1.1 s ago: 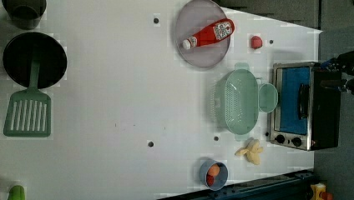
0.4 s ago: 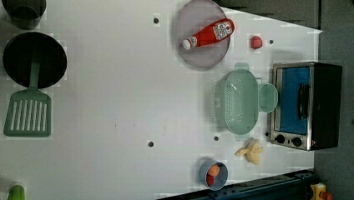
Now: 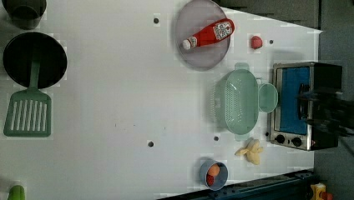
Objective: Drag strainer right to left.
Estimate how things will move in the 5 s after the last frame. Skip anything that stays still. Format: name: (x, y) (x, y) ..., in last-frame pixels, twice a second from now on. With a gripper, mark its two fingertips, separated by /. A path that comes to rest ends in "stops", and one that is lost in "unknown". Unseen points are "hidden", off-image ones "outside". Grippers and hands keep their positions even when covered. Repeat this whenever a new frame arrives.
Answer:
green oval strainer: (238, 103) (238, 103) (237, 103) (232, 103) (227, 104) (219, 104) (200, 106) (179, 105) (161, 103) (143, 105) (128, 110)
black robot gripper: (298, 97)/(305, 122) (237, 102)/(244, 124) (226, 98)/(231, 121) (220, 98)/(223, 121) (214, 98)/(214, 122) (205, 98)/(203, 123) (185, 100)/(183, 125) (162, 99)/(160, 126) (141, 95)/(139, 124) (122, 97)/(120, 126) (109, 103)/(110, 133)

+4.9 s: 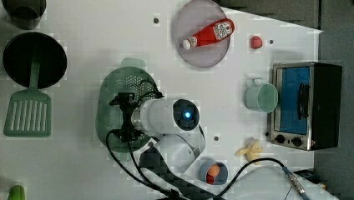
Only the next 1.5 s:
green oval strainer: (127, 109) (132, 110) (137, 111) (142, 112)

